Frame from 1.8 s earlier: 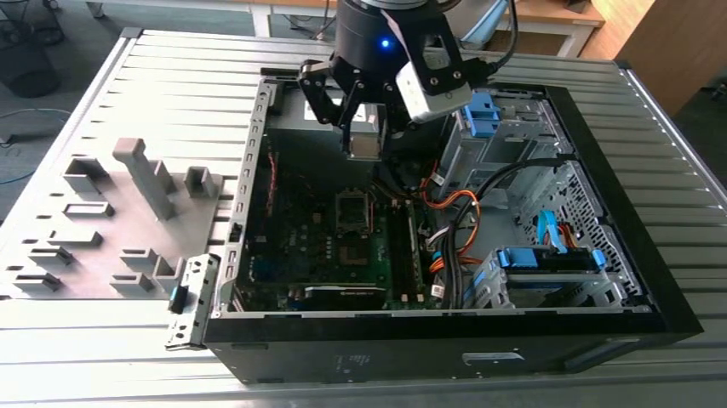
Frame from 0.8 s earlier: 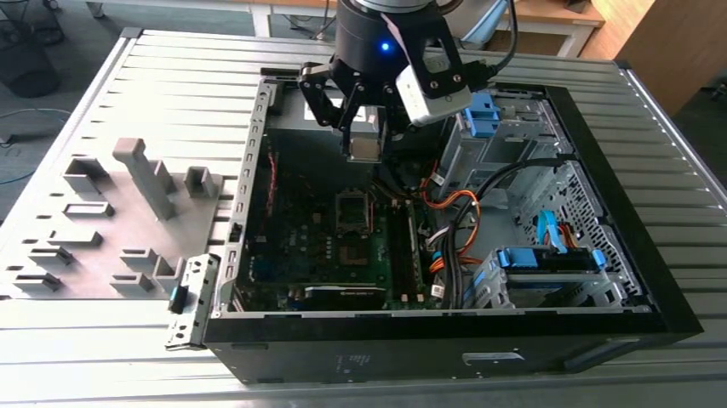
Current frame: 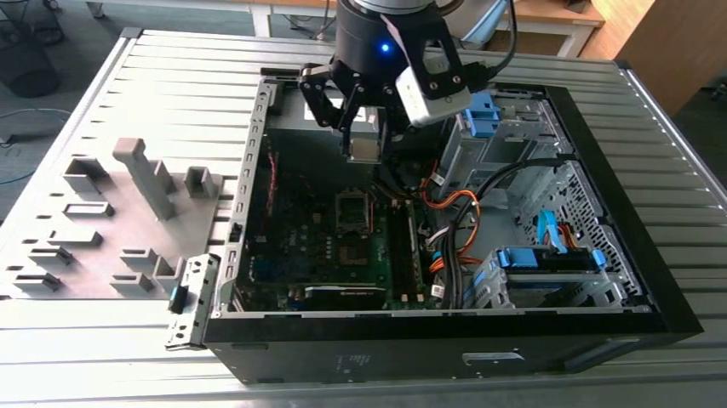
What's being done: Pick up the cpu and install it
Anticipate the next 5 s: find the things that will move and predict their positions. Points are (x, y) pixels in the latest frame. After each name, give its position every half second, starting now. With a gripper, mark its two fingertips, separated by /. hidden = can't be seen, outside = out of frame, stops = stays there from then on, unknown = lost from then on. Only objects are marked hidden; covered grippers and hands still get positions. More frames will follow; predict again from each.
square silver CPU: (365, 150) (364, 153) (363, 159) (362, 164) (361, 170) (360, 176) (359, 182) (359, 184) stops
gripper: (383, 151)/(350, 148) (382, 154)/(350, 152) (381, 159)/(349, 157) (379, 164)/(348, 162) (378, 170)/(347, 168) (378, 177)/(347, 174) (377, 184)/(346, 182) stops

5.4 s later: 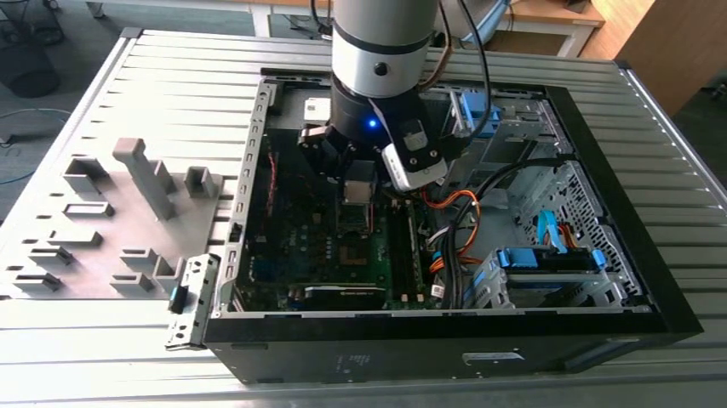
square silver CPU: (357, 193) (356, 198) (356, 204) (355, 210) (355, 215) (354, 221) (353, 226) (353, 230) (353, 235) (353, 240) (352, 244)
gripper: (375, 192)/(345, 191) (374, 198)/(345, 196) (374, 204)/(344, 202) (373, 209)/(344, 208) (372, 215)/(343, 213) (371, 222)/(342, 220) (370, 226)/(342, 224) (370, 230)/(342, 228) (370, 235)/(342, 234) (370, 241)/(342, 240) (369, 245)/(342, 243)

